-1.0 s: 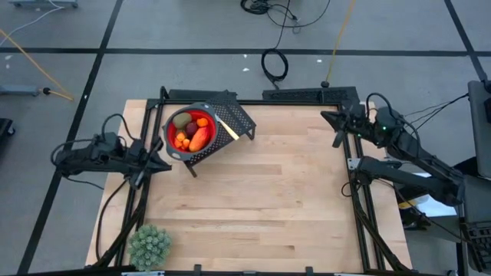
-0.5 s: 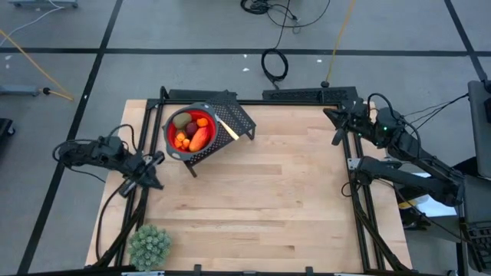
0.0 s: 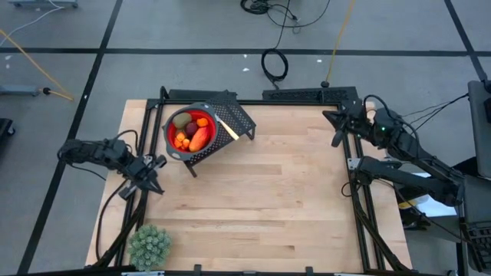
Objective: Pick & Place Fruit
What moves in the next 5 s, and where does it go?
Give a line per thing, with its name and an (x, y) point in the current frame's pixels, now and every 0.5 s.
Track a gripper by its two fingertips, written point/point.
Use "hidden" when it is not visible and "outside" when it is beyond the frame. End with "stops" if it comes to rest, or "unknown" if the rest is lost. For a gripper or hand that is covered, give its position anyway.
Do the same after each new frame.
robot's left gripper: (163, 194)/(163, 195) (167, 202)/(166, 202) (176, 200)/(176, 200) stops
robot's right gripper: (322, 112)/(322, 112) (322, 113)/(322, 113) (319, 118)/(319, 118) (312, 123)/(312, 123) (307, 129)/(307, 129) (314, 134)/(314, 134) stops

